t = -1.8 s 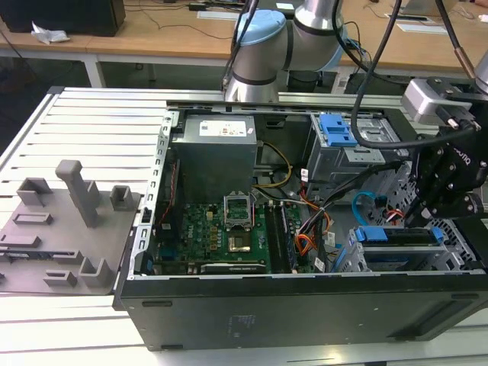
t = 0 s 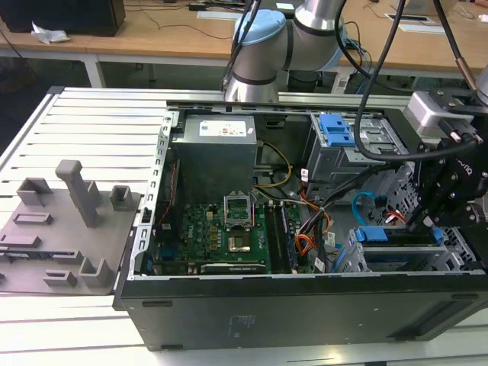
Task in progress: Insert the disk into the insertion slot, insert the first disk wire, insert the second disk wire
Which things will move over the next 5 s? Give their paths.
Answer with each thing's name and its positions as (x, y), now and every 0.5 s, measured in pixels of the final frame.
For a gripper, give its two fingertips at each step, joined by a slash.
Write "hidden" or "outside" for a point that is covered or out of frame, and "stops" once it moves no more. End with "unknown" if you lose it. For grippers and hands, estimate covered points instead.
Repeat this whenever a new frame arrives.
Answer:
gripper: (417, 222)/(419, 226) (417, 222)/(419, 226) (415, 220)/(420, 229) (420, 215)/(425, 223) (432, 200)/(437, 209) (432, 200)/(437, 208) (434, 204)/(435, 204) (434, 204)/(435, 204) (431, 204)/(431, 204) (420, 204)/(420, 205) (411, 205)/(411, 205)

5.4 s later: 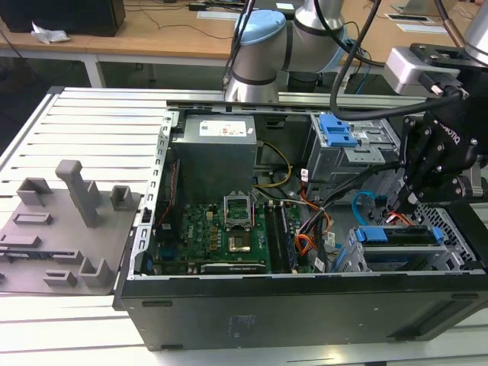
gripper: (404, 205)/(404, 205) (404, 205)/(404, 205) (404, 205)/(404, 205) (402, 203)/(405, 207) (400, 199)/(407, 211) (395, 189)/(403, 205) (392, 184)/(400, 199) (392, 184)/(401, 199) (386, 183)/(397, 198) (377, 187)/(387, 202) (375, 191)/(386, 205)

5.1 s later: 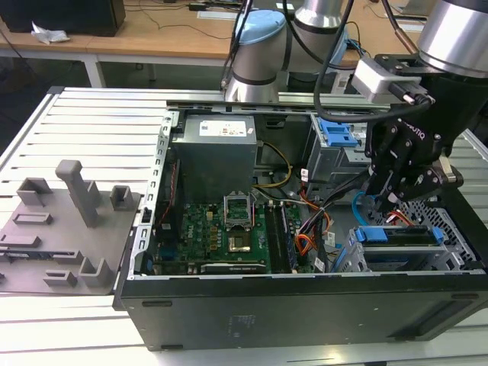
blue SATA cable with black connector: (366, 204) (365, 204) (365, 204) (365, 204) (366, 204) (367, 205) (368, 206) (369, 208) (370, 209) stops
gripper: (375, 191)/(386, 205) (378, 196)/(381, 200) (378, 197)/(381, 200) (378, 197)/(381, 200) (377, 197)/(379, 200) (376, 197)/(378, 200) (375, 197)/(376, 200) (377, 200)/(378, 203) (380, 206)/(381, 209) (381, 209)/(382, 212) (383, 212)/(384, 216)

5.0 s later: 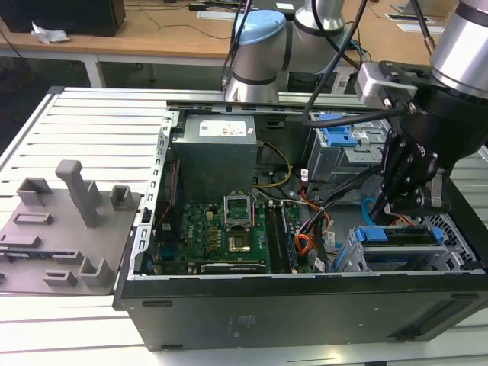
blue SATA cable with black connector: (372, 212) (373, 212) (375, 212) (379, 212) stops
gripper: (383, 212)/(384, 216) (384, 214)/(385, 217) (387, 215)/(389, 218) (394, 215)/(395, 219) (398, 217)/(400, 221) (402, 217)/(403, 221) (402, 218)/(404, 222) (403, 221)/(405, 225) (402, 222)/(404, 226) (401, 220)/(405, 229) (406, 213)/(410, 221)

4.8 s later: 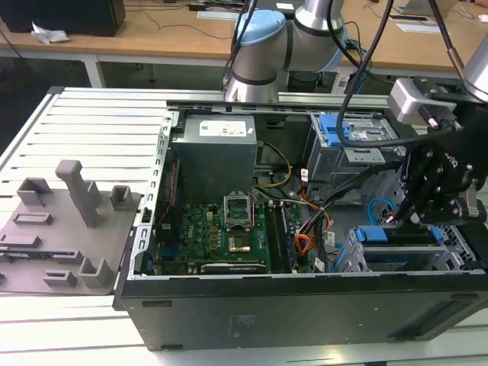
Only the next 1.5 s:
gripper: (405, 214)/(409, 223) (412, 209)/(413, 209) (419, 200)/(419, 201) (411, 200)/(411, 200)

